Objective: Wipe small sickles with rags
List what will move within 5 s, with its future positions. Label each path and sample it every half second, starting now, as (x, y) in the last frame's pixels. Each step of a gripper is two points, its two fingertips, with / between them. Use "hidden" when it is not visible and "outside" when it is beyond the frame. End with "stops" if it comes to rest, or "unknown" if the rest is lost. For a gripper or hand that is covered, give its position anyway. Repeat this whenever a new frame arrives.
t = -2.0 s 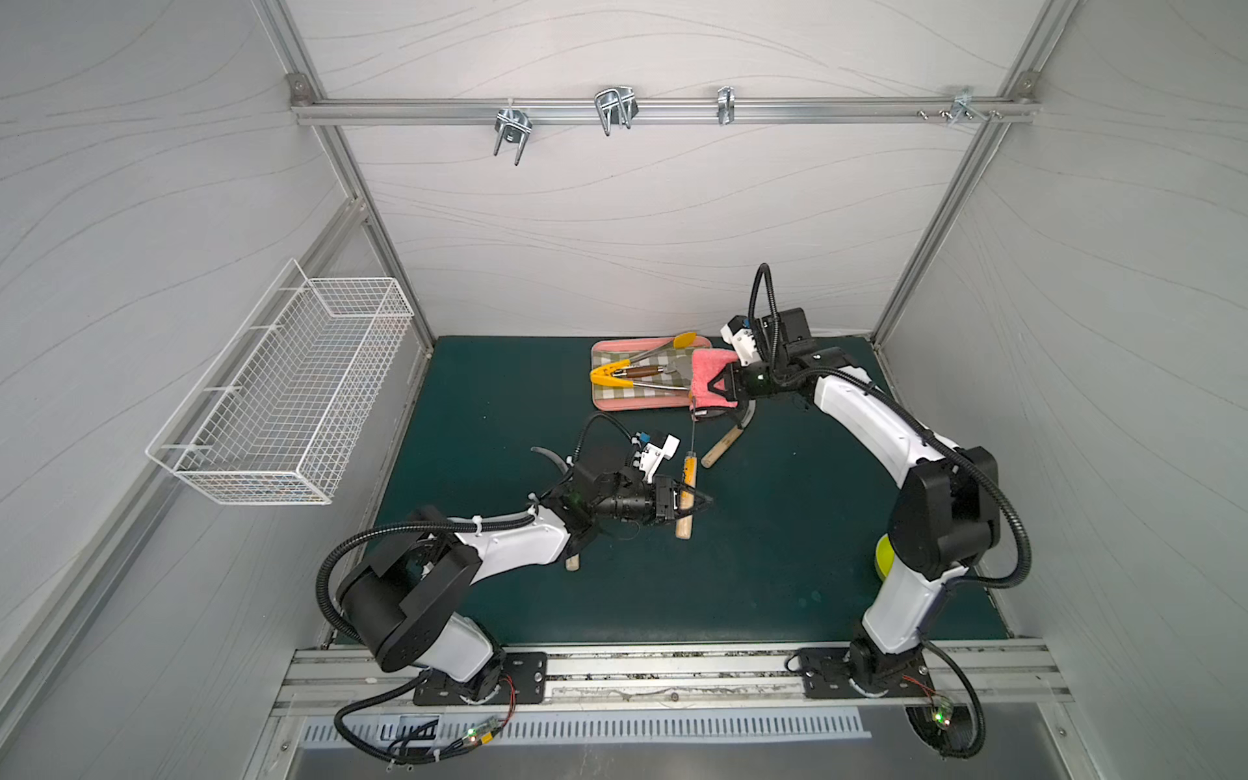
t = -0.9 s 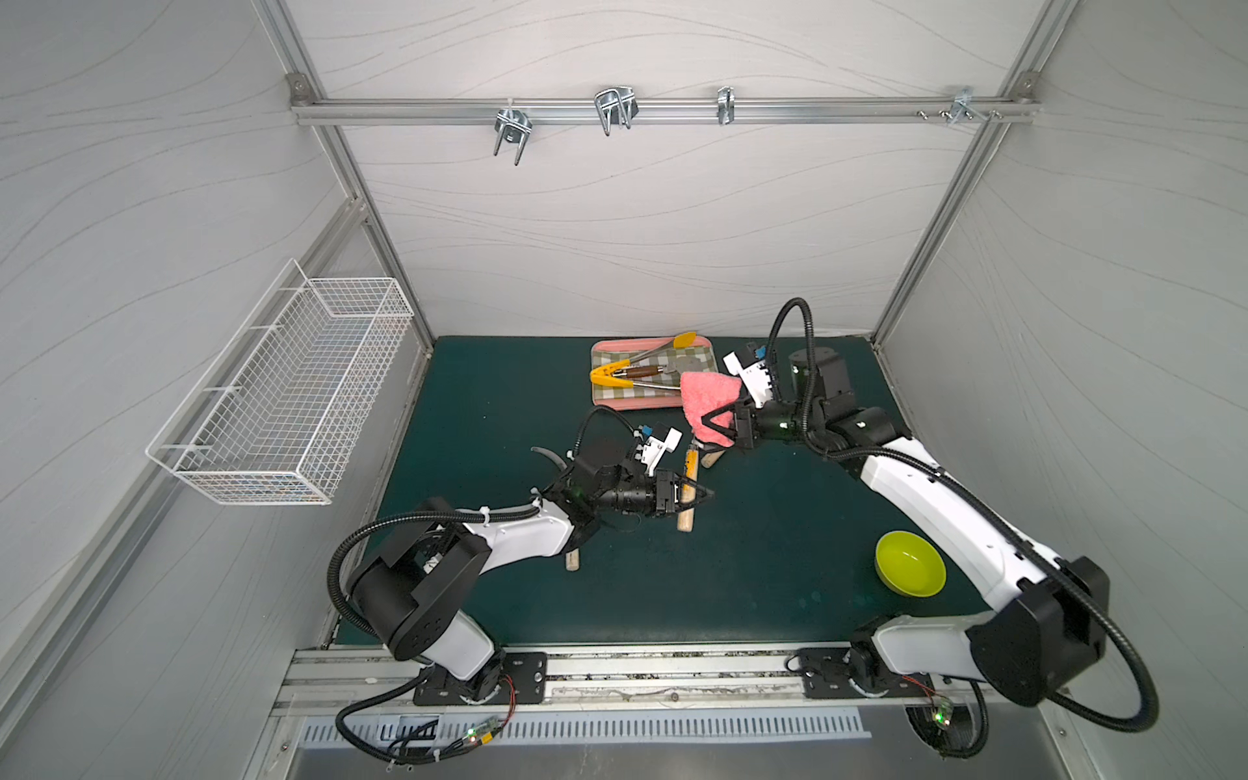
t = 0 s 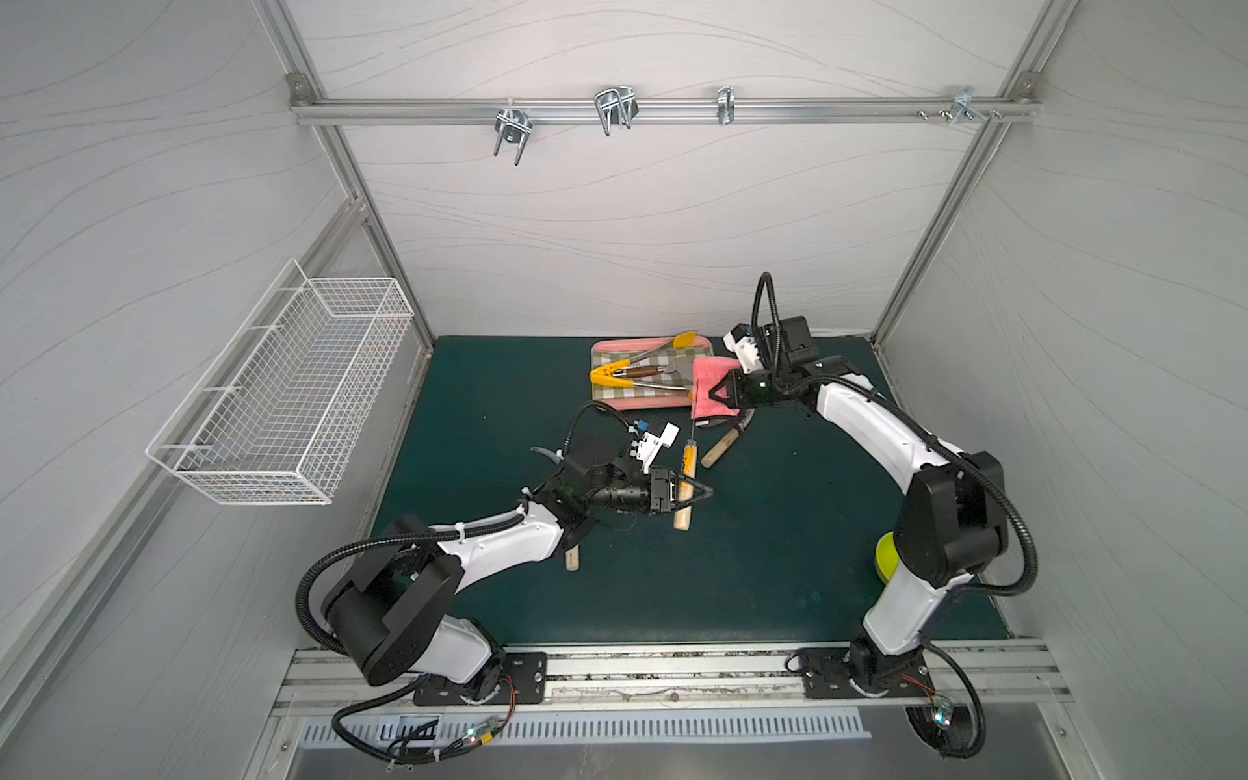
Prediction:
pink rag: (716, 388) (710, 382) (712, 387) (717, 396) (721, 406) (728, 427) (726, 426) (705, 442) (712, 430) (726, 410) (736, 413)
left gripper: (696, 486)/(696, 501) (696, 487)/(696, 503) (698, 489)/(698, 505) (703, 488)/(703, 504) (708, 487)/(708, 503) (695, 466)/(695, 484) (678, 478)/(673, 494) (672, 499)/(661, 503) (674, 504)/(662, 504) stops
right gripper: (710, 392)/(712, 398) (706, 384)/(708, 390) (707, 389)/(709, 395) (708, 399)/(710, 405) (710, 409)/(712, 415) (721, 434)/(723, 440) (722, 429)/(725, 435) (701, 444)/(705, 450) (708, 432)/(712, 437) (724, 410)/(728, 416) (735, 416)/(738, 422)

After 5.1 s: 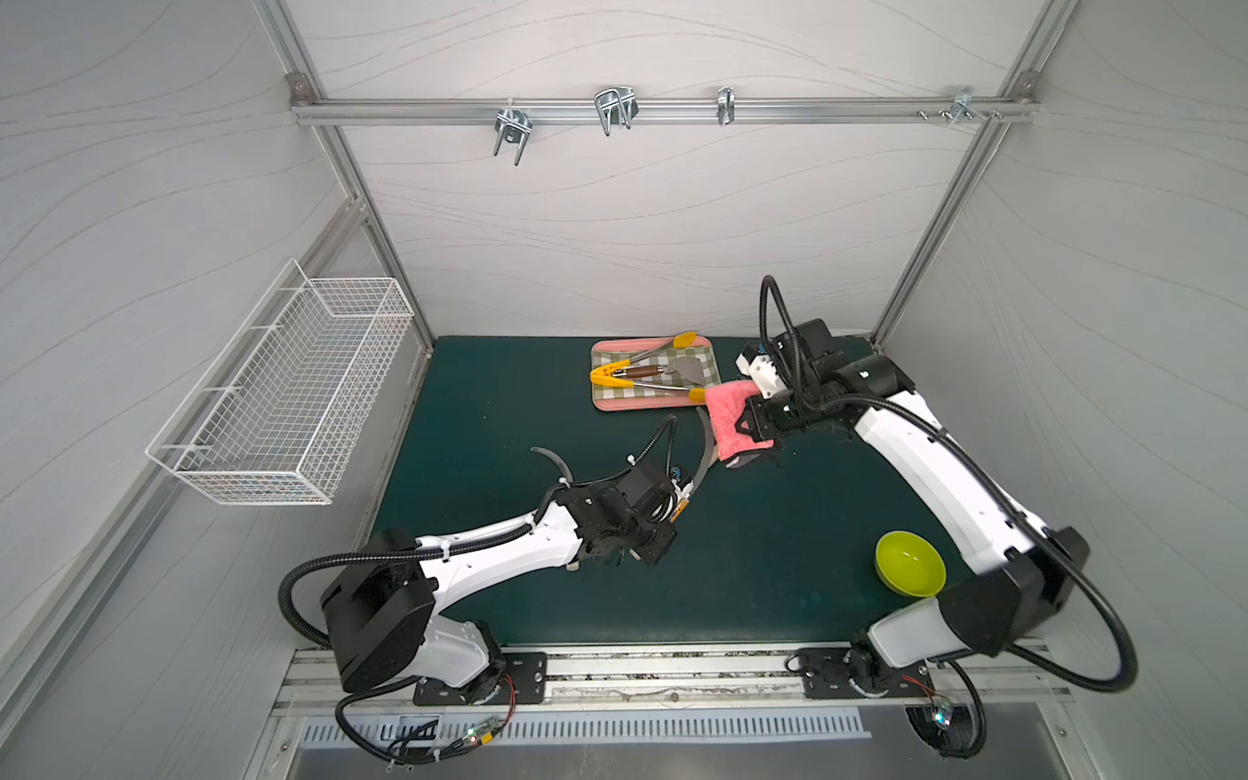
pink rag: (737, 421) (715, 460) (711, 450) (739, 446) (786, 444) (825, 446) (829, 463) (830, 475) stops
wooden-handled sickle: (692, 480) (692, 480) (692, 481) (706, 475) (730, 463) (753, 452) (773, 441) (784, 433) (775, 431) (766, 432) (761, 438)
left gripper: (681, 507)/(669, 501) (681, 507)/(669, 501) (683, 506)/(672, 500) (699, 497)/(687, 491) (723, 484)/(712, 477) (747, 470)/(736, 463) (769, 453)/(758, 445) (782, 441)/(771, 433) (776, 439)/(764, 432) (770, 438)/(756, 430) (759, 438)/(740, 426)
right gripper: (735, 425)/(739, 431) (713, 458)/(718, 464) (712, 444)/(718, 450) (739, 441)/(744, 447) (785, 444)/(788, 450) (822, 450)/(824, 456) (825, 467)/(827, 472) (826, 478)/(828, 484) stops

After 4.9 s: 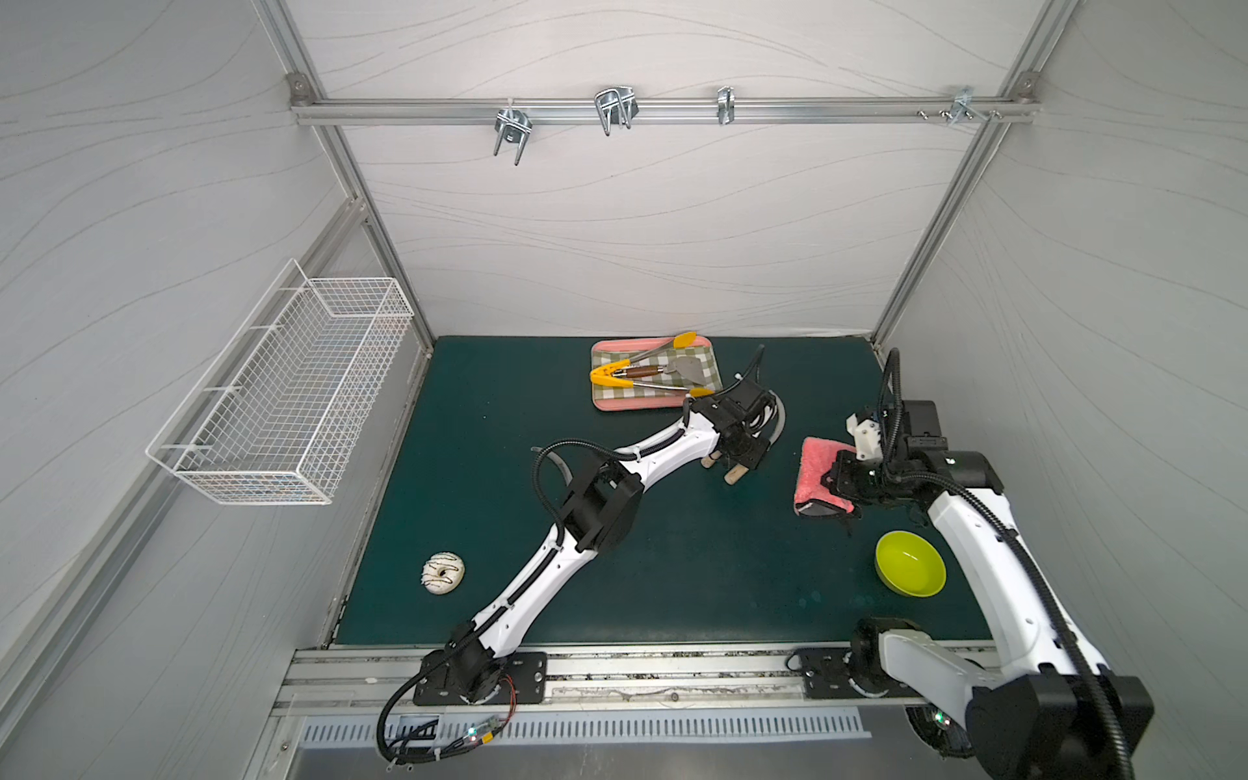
pink rag: (823, 476) (817, 480) (796, 484) (788, 484) (782, 484) (780, 483) (802, 466) stops
wooden-handled sickle: (565, 507) (565, 507) (565, 507) (565, 507) (568, 505) (576, 500) (679, 513) (726, 547) (751, 547) (752, 539) (753, 532)
left gripper: (770, 441)/(751, 429) (716, 427)/(698, 415) (593, 532)/(567, 526) (587, 531)/(564, 528) (582, 530)/(563, 528) (579, 530)/(567, 528) (674, 539)/(664, 532) (715, 569)/(707, 559) (736, 567)/(728, 558) (736, 558)/(729, 548) (733, 554)/(724, 541)
right gripper: (819, 478)/(821, 484) (815, 482)/(817, 487) (792, 484)/(796, 489) (784, 484)/(788, 489) (778, 484)/(782, 489) (777, 482)/(780, 488) (800, 465)/(804, 471) stops

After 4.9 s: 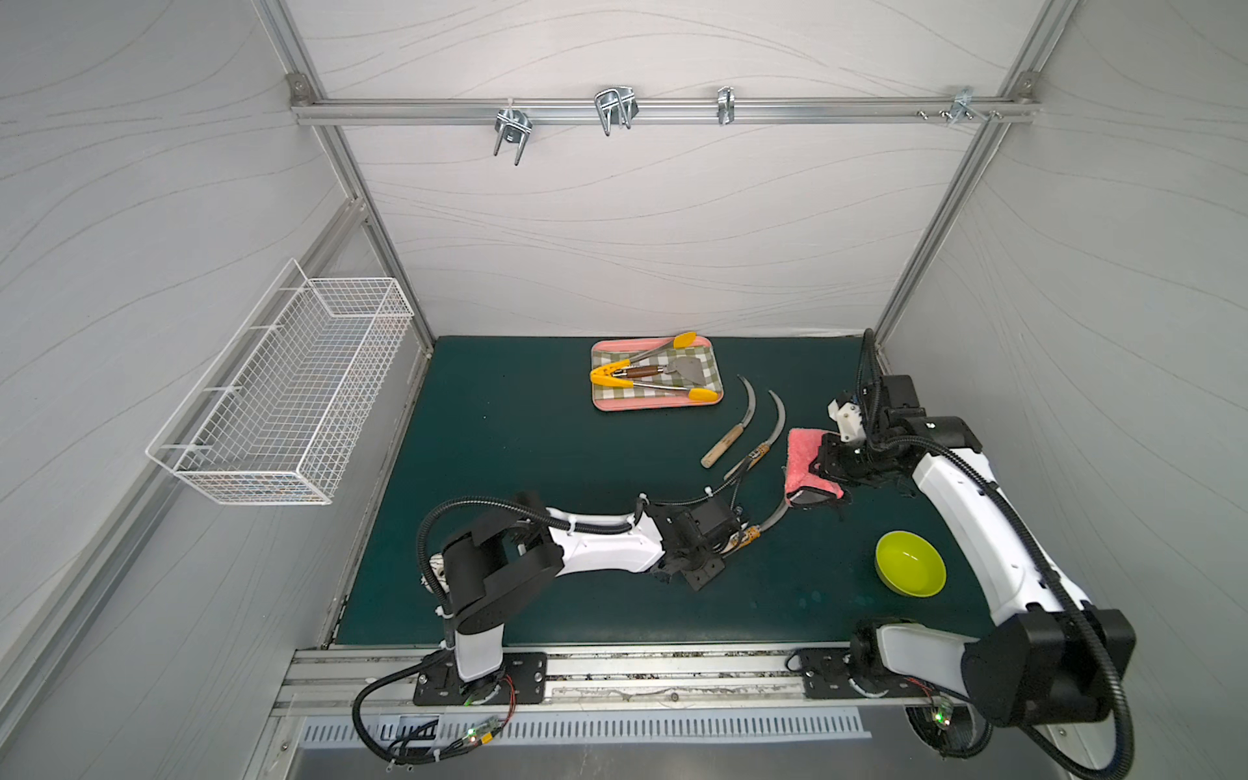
pink rag: (813, 466) (806, 470) (799, 470) (791, 476) (779, 492) (766, 511) (746, 537) stops
left gripper: (737, 550)/(729, 540) (722, 561)/(713, 546) stops
right gripper: (809, 466)/(813, 472) (802, 468)/(806, 474) (796, 468)/(800, 474) (789, 473)/(793, 479) (776, 487)/(781, 491) (763, 503)/(768, 507) (743, 525)/(749, 529) stops

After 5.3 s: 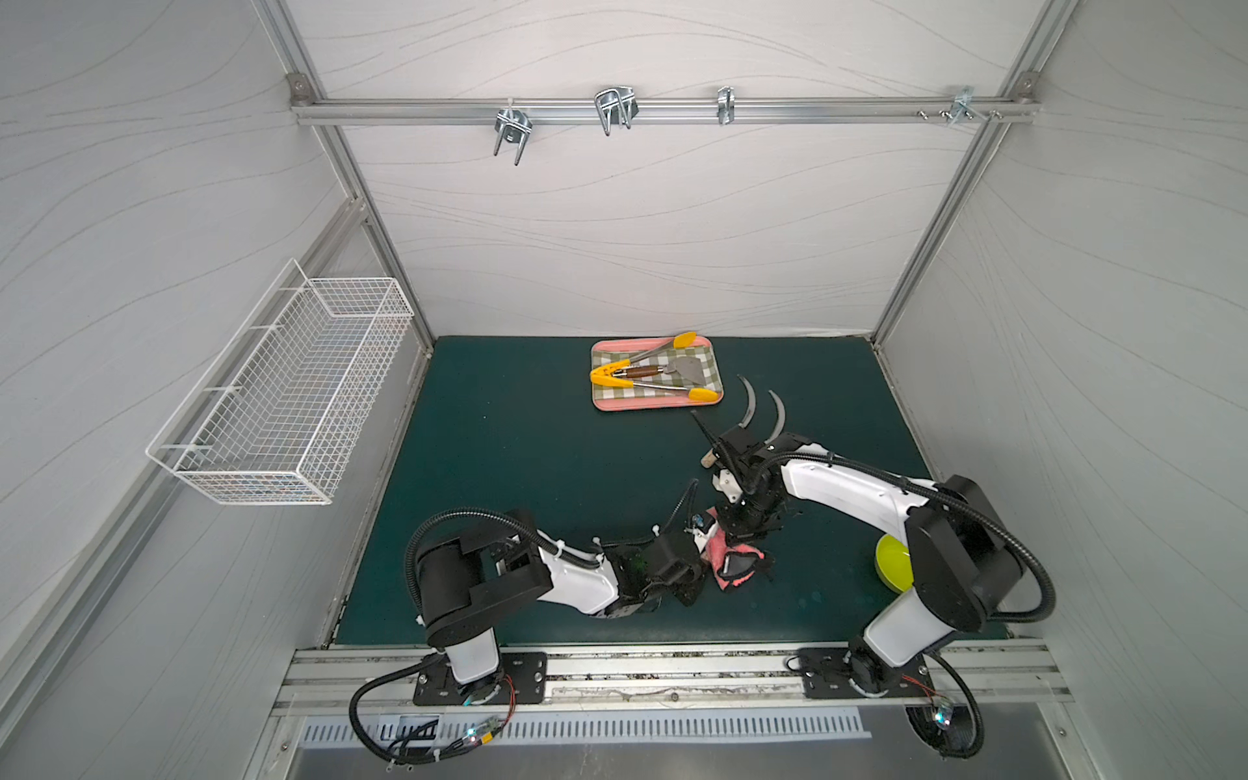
pink rag: (731, 552) (753, 521) (778, 487) (799, 472) (819, 468) (817, 470) (799, 474) (780, 484) (765, 495) (756, 519) (752, 527)
left gripper: (712, 560)/(704, 548) (710, 556)/(702, 546) (717, 560)/(708, 545) (735, 553)/(723, 537) (759, 534)/(743, 523) (755, 536)/(745, 526) (739, 548)/(729, 538) (732, 552)/(722, 541) stops
right gripper: (727, 540)/(733, 544) (753, 511)/(759, 515) (775, 482)/(780, 487) (796, 470)/(800, 476) (817, 466)/(821, 472) (815, 468)/(819, 474) (796, 470)/(799, 476) (776, 476)/(781, 479) (761, 486)/(766, 488) (750, 508)/(756, 511) (746, 514)/(752, 517)

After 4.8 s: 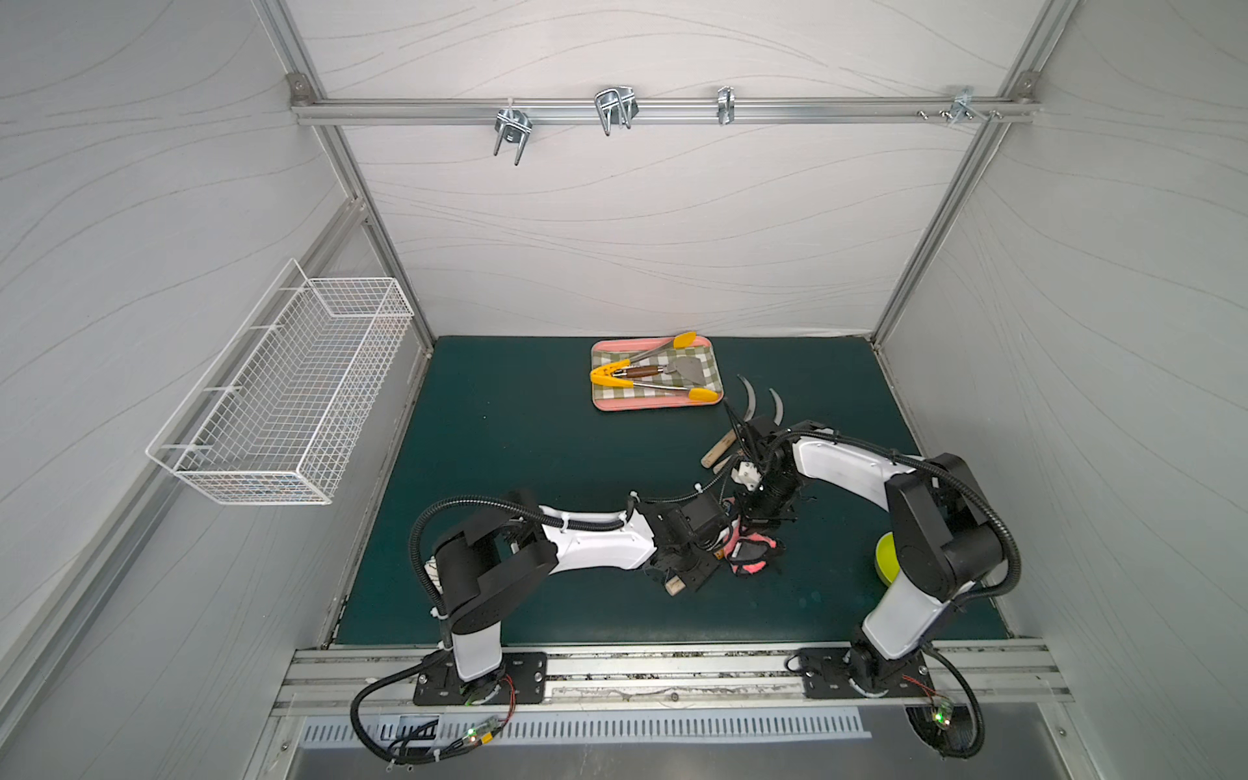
pink rag: (749, 542) (756, 506) (758, 490) (752, 512) (753, 487) (758, 473) (757, 480) (753, 481) (759, 469) (779, 475) (792, 480)
left gripper: (727, 554)/(718, 542) (729, 553)/(719, 542) (729, 552)/(720, 542) (729, 552)/(720, 542) (730, 552)/(721, 542) (731, 552)/(721, 542) (732, 552)/(721, 542) (733, 552)/(720, 541) (739, 546)/(724, 533) (759, 533)/(741, 519) (768, 526)/(751, 513)
right gripper: (743, 526)/(749, 530) (751, 495)/(757, 497) (754, 482)/(760, 484) (744, 503)/(750, 506) (748, 479)/(753, 482) (755, 465)/(761, 468) (753, 473)/(759, 476) (749, 476)/(755, 480) (756, 466)/(760, 472) (776, 473)/(780, 479) (790, 476)/(794, 482)

